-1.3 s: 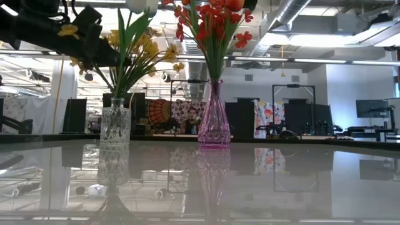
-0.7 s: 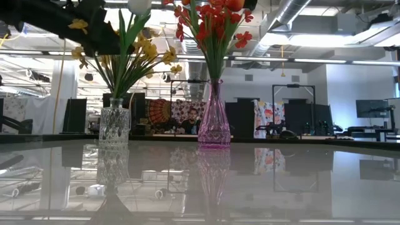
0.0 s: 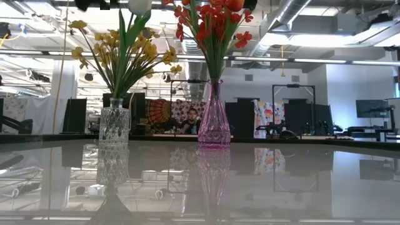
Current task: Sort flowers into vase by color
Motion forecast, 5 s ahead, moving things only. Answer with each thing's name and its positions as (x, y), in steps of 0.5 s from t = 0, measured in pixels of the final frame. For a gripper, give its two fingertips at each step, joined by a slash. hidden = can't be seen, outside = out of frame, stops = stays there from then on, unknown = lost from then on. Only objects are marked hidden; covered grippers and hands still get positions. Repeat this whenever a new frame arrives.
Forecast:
robot's left gripper: (120, 7)/(120, 2) outside (162, 4)/(164, 0) (151, 22)/(153, 19) outside outside (88, 19)/(87, 12) (89, 33)/(87, 25) (100, 29)/(97, 21) (103, 16)/(102, 16) outside
robot's right gripper: outside/(226, 9) outside/(224, 6) outside/(227, 10) outside/(227, 10) outside/(227, 11) outside/(250, 12) (264, 31)/(265, 42) (267, 68)/(267, 68) (272, 82)/(272, 82) (285, 101)/(285, 101) (282, 96)/(282, 96)

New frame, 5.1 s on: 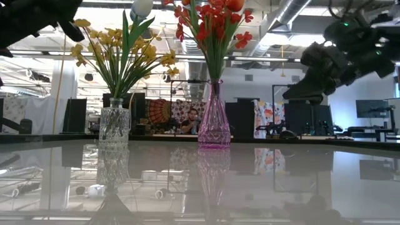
robot's left gripper: outside (76, 9)/(76, 9) (93, 50)/(93, 50) (108, 70)/(108, 70) stops
robot's right gripper: (282, 96)/(282, 96) (282, 92)/(282, 92) (285, 102)/(285, 103) (284, 93)/(284, 93) (302, 97)/(302, 97) stops

